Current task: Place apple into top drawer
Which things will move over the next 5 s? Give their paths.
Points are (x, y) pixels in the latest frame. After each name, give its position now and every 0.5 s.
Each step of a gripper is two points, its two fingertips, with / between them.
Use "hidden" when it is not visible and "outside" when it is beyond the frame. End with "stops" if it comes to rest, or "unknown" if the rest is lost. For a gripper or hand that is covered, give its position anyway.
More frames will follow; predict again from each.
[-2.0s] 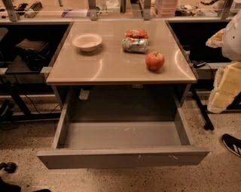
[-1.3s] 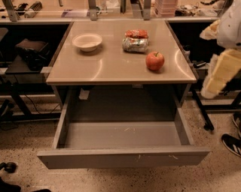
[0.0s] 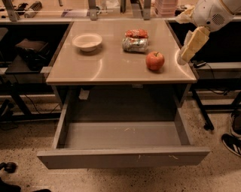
robot gripper: (181, 62)/(176, 20) (174, 55)/(182, 20) (171, 53)/(185, 23) (169, 52)/(185, 26) (166, 57)/(181, 33) (160, 64)/(173, 42) (154, 70)/(166, 48) (153, 71)/(162, 50) (151, 70)/(160, 51) (150, 68)/(157, 53) (149, 67)/(157, 54)

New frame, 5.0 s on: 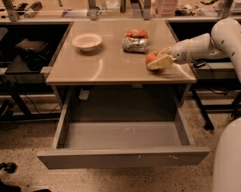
red apple: (155, 61) (157, 63) (167, 58) (178, 55) (185, 68) (178, 73) (159, 91) (146, 105) (142, 112) (142, 115) (143, 116)
robot gripper: (149, 67)/(157, 54) (151, 69)/(159, 56) (160, 66)/(168, 50) (168, 64)/(179, 45) (172, 76)/(185, 58) (167, 82)/(179, 64) (148, 99)/(160, 82) (137, 113)/(147, 98) (133, 120)/(143, 105) (135, 123)/(144, 107) (136, 124)/(145, 108)

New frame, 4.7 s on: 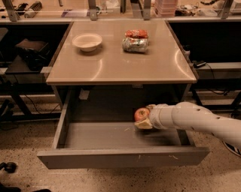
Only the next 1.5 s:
robot gripper: (136, 124)/(145, 108) (136, 124)/(145, 108) (136, 124)/(145, 108) (134, 128)/(151, 103)

